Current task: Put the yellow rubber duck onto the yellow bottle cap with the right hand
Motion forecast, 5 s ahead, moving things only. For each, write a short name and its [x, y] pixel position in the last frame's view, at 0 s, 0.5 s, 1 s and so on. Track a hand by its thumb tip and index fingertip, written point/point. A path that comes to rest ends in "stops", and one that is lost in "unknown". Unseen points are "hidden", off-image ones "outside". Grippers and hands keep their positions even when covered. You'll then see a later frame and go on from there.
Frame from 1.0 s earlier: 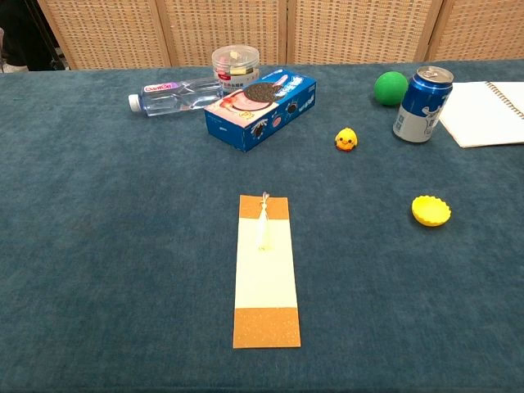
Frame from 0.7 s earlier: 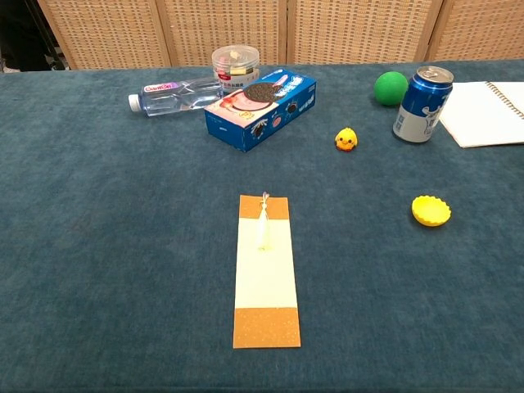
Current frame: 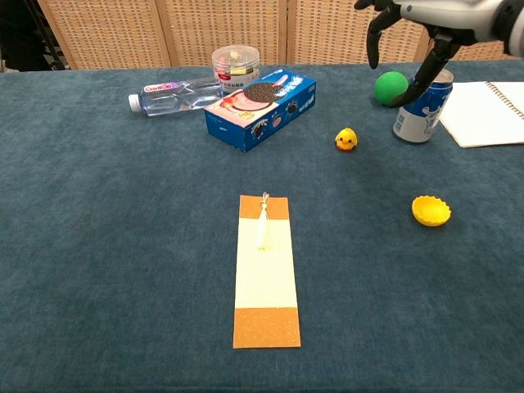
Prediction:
yellow rubber duck: [346, 140] [346, 140] [346, 140] [346, 140] [346, 140] [343, 138] [340, 131] [357, 121] [448, 132] [472, 170] [448, 197]
five-fingered robot hand: [391, 104]/[373, 67] [362, 129]/[354, 106] [346, 132]/[340, 111] [353, 141]/[348, 122] [351, 144]/[347, 126] [346, 144]/[342, 126] [342, 137]/[337, 119] [361, 128]/[354, 109] [457, 141]/[444, 119] [481, 180]/[466, 157] [457, 206]/[441, 184]

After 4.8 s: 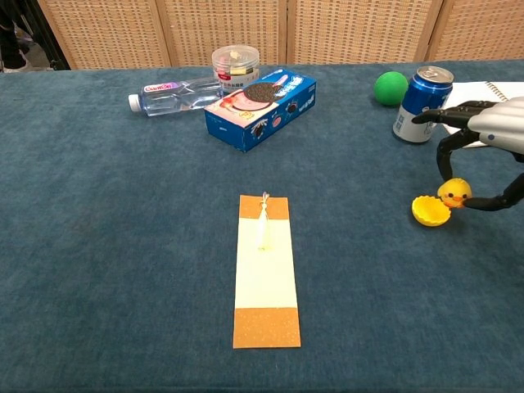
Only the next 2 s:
yellow rubber duck: [455, 193] [438, 204] [434, 205] stops
five-fingered robot hand: [464, 202]/[449, 179] [447, 213]/[431, 191] [443, 214]/[426, 192] [441, 212]/[422, 191] [441, 202]/[418, 184]

